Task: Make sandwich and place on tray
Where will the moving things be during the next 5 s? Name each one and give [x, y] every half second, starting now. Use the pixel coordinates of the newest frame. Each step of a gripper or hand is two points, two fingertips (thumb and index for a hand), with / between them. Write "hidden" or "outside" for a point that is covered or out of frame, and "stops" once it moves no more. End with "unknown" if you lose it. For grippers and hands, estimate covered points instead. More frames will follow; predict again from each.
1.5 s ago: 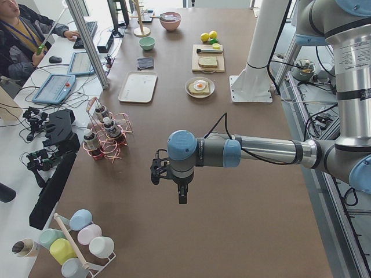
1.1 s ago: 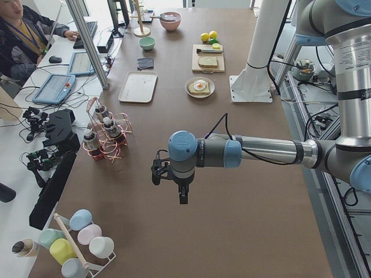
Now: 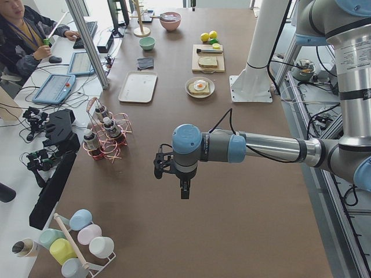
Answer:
hand on the right: [75, 40]/[81, 36] [75, 40]/[80, 36] [75, 40]/[80, 35] [73, 38]/[79, 33] [64, 36]/[68, 34] [52, 35]/[55, 37] [46, 36]/[49, 39] [46, 37]/[49, 41] [46, 38]/[51, 42] stops
robot's right gripper: [194, 13]/[192, 9] [193, 25]/[192, 21] [197, 37]/[197, 33] [201, 48]/[201, 45] [204, 60]/[204, 57] [205, 61]/[206, 58] stops

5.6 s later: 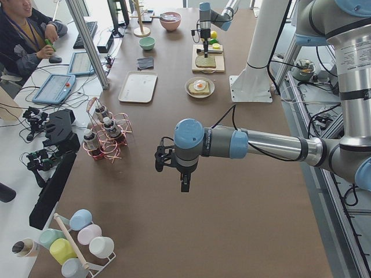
plain bread slice: [205, 61] [204, 68] [202, 76] [201, 83] stops
robot's left gripper: [185, 188]/[186, 167] [185, 189]/[186, 168] [187, 192]/[188, 171] [190, 194]/[189, 173] [190, 194]/[190, 173] [190, 194]/[190, 173] [191, 187]/[191, 166] [189, 168]/[191, 148] [189, 142]/[189, 126] [191, 122]/[191, 108] [200, 109]/[199, 96]
robot's right gripper: [206, 60]/[206, 60] [203, 68]/[203, 68] [203, 76]/[203, 76] [201, 80]/[201, 80] [201, 80]/[201, 80] [201, 80]/[201, 80] [199, 78]/[199, 77] [192, 64]/[192, 63] [186, 51]/[187, 49] [183, 40]/[184, 39] [184, 32]/[184, 30]

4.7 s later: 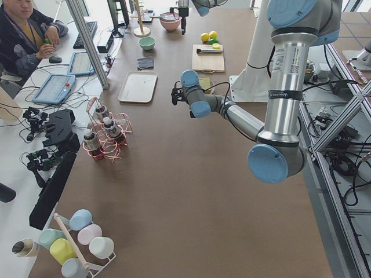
plain bread slice: [200, 84] [200, 84] [200, 84] [201, 83] [201, 82] [198, 80] [190, 78] [169, 77] [150, 78] [144, 78] [140, 79]
round white plate: [199, 87] [199, 87] [200, 87] [200, 87] [201, 86] [198, 84] [189, 81] [169, 81] [150, 81] [144, 82] [140, 82]
bread slice with fried egg: [199, 87] [199, 87] [199, 87] [200, 86] [201, 86] [197, 84] [189, 81] [169, 81] [150, 81] [143, 81] [140, 82]
robot's left gripper: [194, 116]/[194, 103] [202, 105]/[202, 92] [203, 101]/[203, 92] [204, 102]/[203, 94] [203, 101]/[203, 96] [202, 96]/[202, 96] [191, 93]/[191, 92] [169, 92]/[169, 92] [152, 90]/[152, 90] [143, 91]/[143, 91] [140, 93]/[140, 93]
robot's right gripper: [183, 37]/[184, 35] [184, 29]/[184, 26] [186, 25]/[186, 22] stops

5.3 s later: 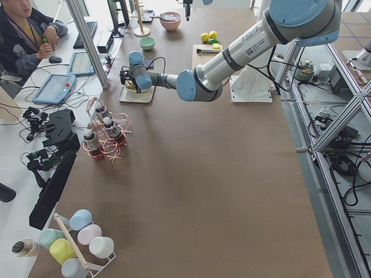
hand on the right: [47, 40]/[54, 49] [47, 40]/[54, 49] [47, 40]/[54, 49] [47, 40]/[54, 49] [47, 40]/[54, 49] [47, 40]/[54, 49] [47, 40]/[54, 49] [47, 40]/[54, 49] [48, 40]/[55, 49] [51, 38]/[58, 45] [53, 35]/[61, 41]
robot's left gripper: [139, 94]/[139, 93] [138, 97]/[138, 92] [139, 98]/[138, 90] [144, 102]/[145, 93] [148, 115]/[152, 106] [152, 134]/[158, 122] [159, 161]/[167, 144] [164, 184]/[172, 165] [169, 196]/[176, 175] [174, 205]/[179, 184] [180, 216]/[183, 194]
robot's right gripper: [188, 23]/[187, 20] [188, 24]/[187, 20] [188, 25]/[187, 21] [187, 25]/[186, 21] [186, 25]/[185, 20] [188, 15]/[186, 10] [190, 10]/[188, 6] stops

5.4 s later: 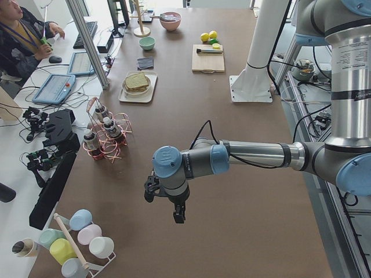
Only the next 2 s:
hand on the right: [56, 34]/[63, 38] [71, 31]/[76, 28] [75, 31]/[79, 26] stops

